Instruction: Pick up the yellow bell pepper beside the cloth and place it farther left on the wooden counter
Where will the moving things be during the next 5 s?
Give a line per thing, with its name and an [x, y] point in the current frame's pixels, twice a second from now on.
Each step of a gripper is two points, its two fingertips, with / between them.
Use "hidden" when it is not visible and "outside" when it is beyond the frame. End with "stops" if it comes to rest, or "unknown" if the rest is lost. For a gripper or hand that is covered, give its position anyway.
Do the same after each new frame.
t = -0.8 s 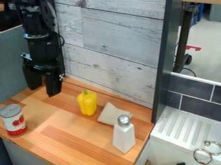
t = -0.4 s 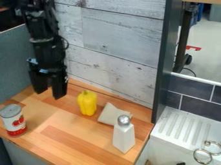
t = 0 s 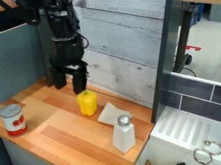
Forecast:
yellow bell pepper: [87, 103] [87, 103] [87, 103] [87, 103] [91, 104] [82, 96] [63, 84] [54, 86] [53, 91] [51, 93] [49, 95]
black robot gripper: [61, 87]/[78, 93] [67, 91]/[84, 95] [74, 92]/[89, 96] [80, 93]/[94, 97] [85, 95]/[92, 97] [77, 87]/[80, 88] [58, 76]/[61, 76] [49, 78]/[52, 78] [44, 82]/[50, 82] [33, 80]/[46, 81] [23, 78]/[41, 79]

